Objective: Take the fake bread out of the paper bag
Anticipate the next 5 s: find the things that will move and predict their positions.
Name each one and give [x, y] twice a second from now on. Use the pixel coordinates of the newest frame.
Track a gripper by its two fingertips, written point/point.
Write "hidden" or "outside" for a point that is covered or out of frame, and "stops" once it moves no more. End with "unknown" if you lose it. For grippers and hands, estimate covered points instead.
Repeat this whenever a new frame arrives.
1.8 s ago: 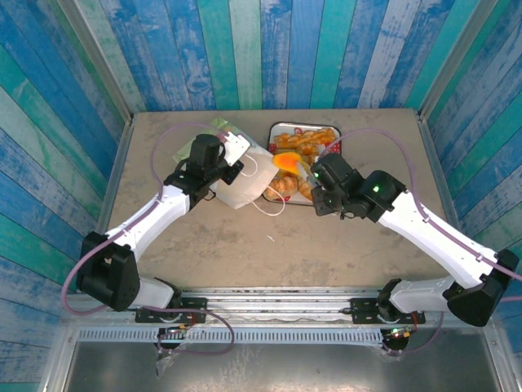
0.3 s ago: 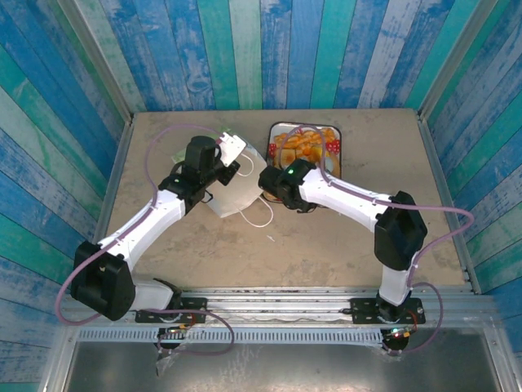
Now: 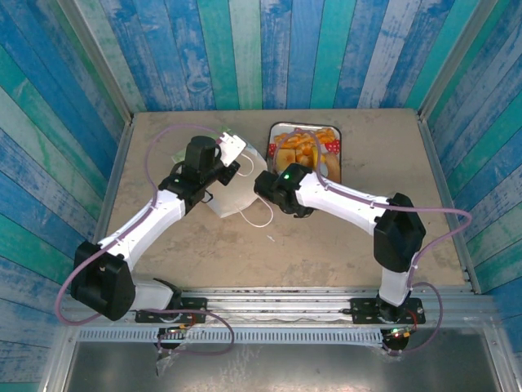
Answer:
metal tongs: hidden [294, 185] [315, 174] [302, 184] [267, 198] [245, 197] [232, 191] [225, 188] [223, 185] [229, 182] [237, 181]
robot's right gripper: [316, 198]/[325, 191] [308, 199]/[317, 193] [314, 191]/[326, 187] [303, 190]/[313, 189] [265, 214]/[272, 213] [244, 204]/[251, 203] [236, 201]/[246, 201] [228, 197]/[238, 197] [228, 197]/[234, 197] [235, 190]/[241, 190] [244, 190]/[250, 190]

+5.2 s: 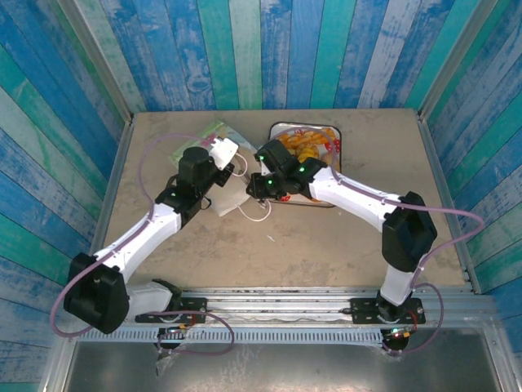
white paper bag: [218, 165] [211, 161] [203, 158] stops
round orange striped bun: hidden [232, 167] [245, 163] [324, 128] [334, 141] [328, 136] [327, 138] stops
metal tongs: [241, 183] [256, 185] [272, 185] [339, 156] [352, 159] [347, 152] [345, 153] stops
robot's left gripper: [226, 151]/[226, 151] [222, 143]/[222, 143] [214, 138]/[214, 138] stops
robot's right gripper: [248, 191]/[254, 191] [260, 199]/[266, 198] [277, 199]/[284, 197] [338, 171]/[345, 171] [350, 171]/[357, 172] [347, 163]/[353, 163] [346, 166]/[352, 166] [344, 167]/[350, 167] [343, 167]/[352, 167] [344, 163]/[355, 163] [345, 162]/[356, 162]

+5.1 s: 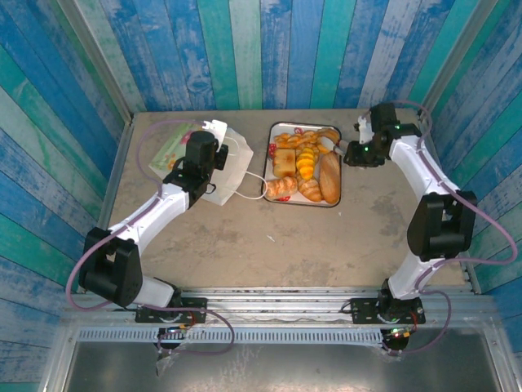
white paper bag: [201, 161] [201, 161] [202, 158] [213, 137] [221, 139] [223, 138] [225, 137] stops
metal tongs: [341, 152] [347, 147] [358, 145] [372, 185] [368, 215] [358, 218] [349, 220] [345, 220] [343, 219] [350, 219] [364, 220]
robot's left gripper: [214, 140]/[214, 140] [214, 140]/[214, 140] [211, 137]/[211, 137] [190, 119]/[190, 119] [197, 122]/[197, 122] [200, 116]/[201, 115] [197, 122]/[207, 109] [197, 130]/[210, 114] [201, 136]/[216, 121] [199, 126]/[214, 112] [190, 121]/[207, 108]
robot's right gripper: [345, 161]/[356, 161] [347, 157]/[357, 158] [357, 154]/[364, 155] [368, 197]/[374, 199] [365, 228]/[371, 229] [349, 237]/[355, 238] [341, 231]/[348, 232] [341, 230]/[347, 231] [336, 228]/[343, 228] [336, 229]/[343, 230] [340, 232]/[346, 233]

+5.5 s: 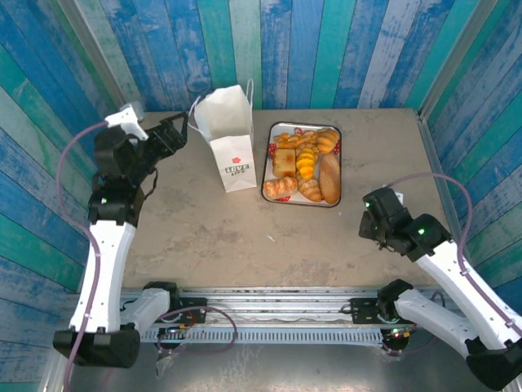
metal tongs: [378, 220] [374, 192] [369, 196] [371, 201] stops
robot's left gripper: [164, 126]/[186, 115] [125, 166]/[149, 150] [126, 180]/[148, 160] [133, 188]/[154, 168] [135, 203]/[152, 182] [142, 195]/[166, 181] [151, 185]/[178, 179] [160, 182]/[186, 178] [163, 175]/[190, 173] stops
robot's right gripper: [368, 222]/[375, 224] [367, 201]/[375, 202] [363, 208]/[375, 211] [364, 215]/[385, 220] [373, 191]/[404, 199] [396, 169]/[428, 183] [390, 183]/[421, 192] [384, 183]/[415, 191] [370, 185]/[401, 189] [359, 182]/[388, 183] [351, 174]/[379, 171]

